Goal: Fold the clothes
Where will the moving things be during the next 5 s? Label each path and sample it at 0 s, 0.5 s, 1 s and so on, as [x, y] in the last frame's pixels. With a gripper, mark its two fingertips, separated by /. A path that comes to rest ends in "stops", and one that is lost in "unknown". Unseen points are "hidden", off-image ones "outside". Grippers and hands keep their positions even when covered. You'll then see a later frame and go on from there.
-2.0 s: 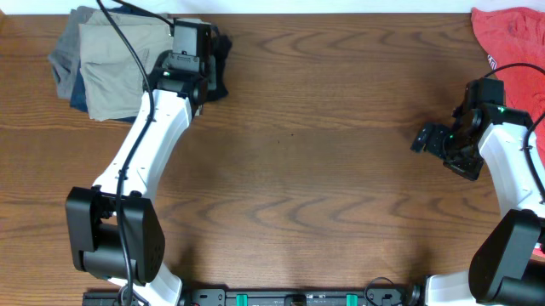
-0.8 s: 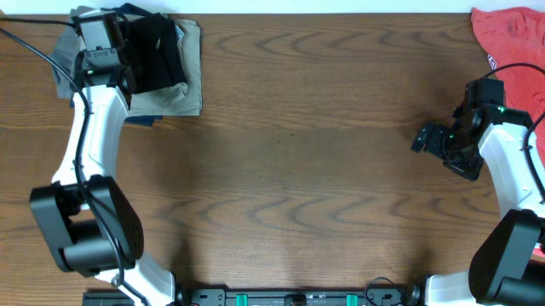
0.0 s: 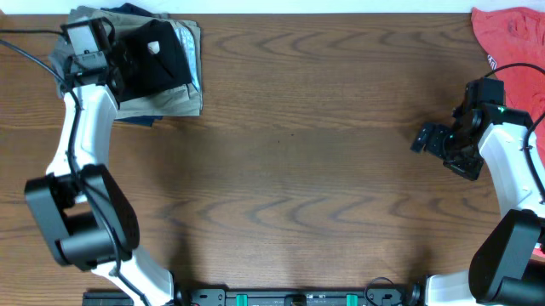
robot's left gripper: [82, 63]/[117, 49] [113, 79]/[141, 69] [107, 80]/[137, 69] [125, 130]/[155, 115] [185, 183]/[216, 179] [186, 193]/[227, 193] [185, 197]/[227, 197] [170, 209]/[214, 213] [159, 204]/[204, 208] [150, 174]/[195, 176] [153, 169]/[196, 171]

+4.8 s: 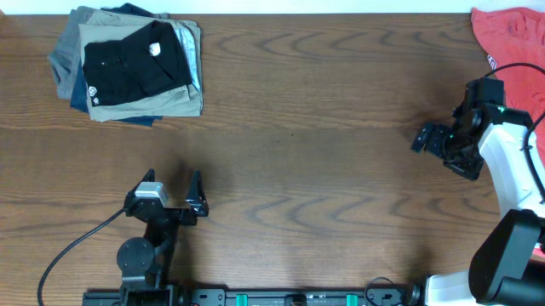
robot's right gripper: [415, 148]/[453, 168] [415, 148]/[453, 168] [415, 148]/[453, 168] [415, 148]/[453, 168] [415, 148]/[453, 168] [426, 135]/[466, 157] [440, 127]/[483, 149] [450, 130]/[498, 151] [441, 176]/[494, 186] [414, 180]/[456, 190] [417, 162]/[459, 170]

